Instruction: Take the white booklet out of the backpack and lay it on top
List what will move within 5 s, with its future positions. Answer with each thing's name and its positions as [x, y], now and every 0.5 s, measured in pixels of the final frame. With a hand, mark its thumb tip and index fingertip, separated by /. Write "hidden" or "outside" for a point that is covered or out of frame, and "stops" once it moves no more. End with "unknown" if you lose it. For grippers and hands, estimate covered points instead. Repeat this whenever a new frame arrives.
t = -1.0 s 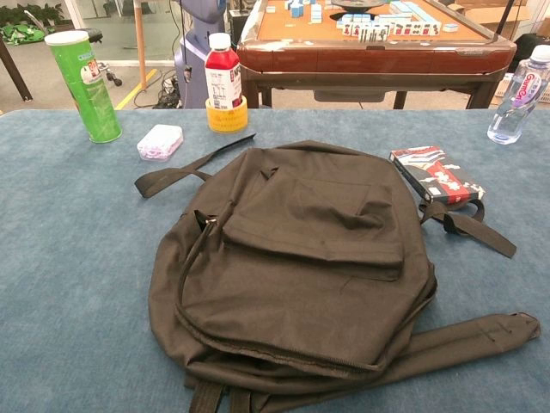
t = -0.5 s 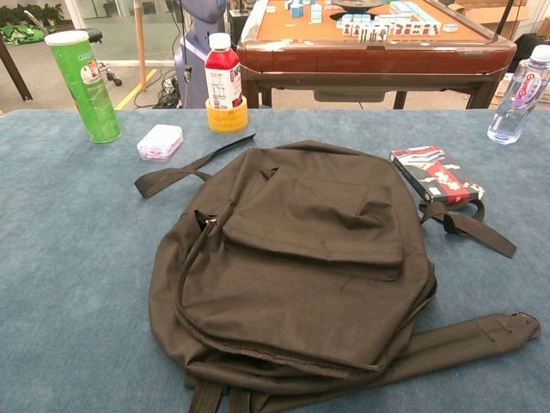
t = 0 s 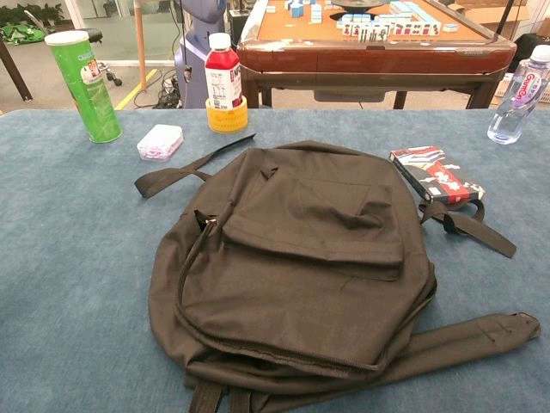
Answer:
black backpack: [294, 272] [294, 272] [294, 272] [294, 272] [294, 272] [292, 271] [293, 262] [293, 259] [293, 256] [294, 256] [292, 252]
left robot hand: outside [92, 352]/[169, 270] [169, 357]/[238, 278] [230, 333]/[282, 276] [261, 283]/[289, 279] [273, 187]/[290, 170] [301, 136]/[315, 120] [299, 131]/[311, 116] [301, 127]/[312, 111] [302, 126]/[313, 110] [289, 120]/[301, 105]
right robot hand: outside outside outside outside outside outside [546, 282]/[487, 281] [430, 297]/[390, 297] [391, 294]/[358, 284] [377, 317]/[346, 287] [357, 310]/[328, 276]

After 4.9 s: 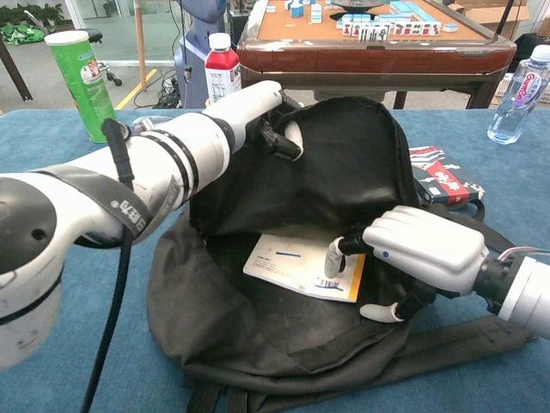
black backpack: [292, 253] [289, 247] [287, 243] [286, 246] [286, 253] [288, 259] [287, 262] [289, 268] [291, 273] stops
white booklet with yellow spine: [309, 252] [309, 251] [308, 246] [314, 232] [330, 200] [392, 99] [415, 54] [405, 60] [382, 101] [348, 141] [333, 220]
left robot hand: [292, 122]/[304, 108] [279, 111]/[290, 97] [266, 106]/[277, 92] [252, 115]/[262, 101] [241, 134]/[251, 120] [238, 151]/[249, 137] [234, 154]/[245, 140] [247, 165]/[254, 148] [249, 119]/[245, 124] [155, 79]/[154, 88] [88, 102]/[85, 94]
right robot hand: [360, 311]/[331, 276] [346, 303]/[321, 276] [329, 277]/[321, 272] [337, 240]/[329, 234] [380, 147]/[364, 137] outside outside [457, 0]/[443, 0] [413, 37]/[404, 18] [375, 105]/[338, 58] [427, 95]/[377, 21]

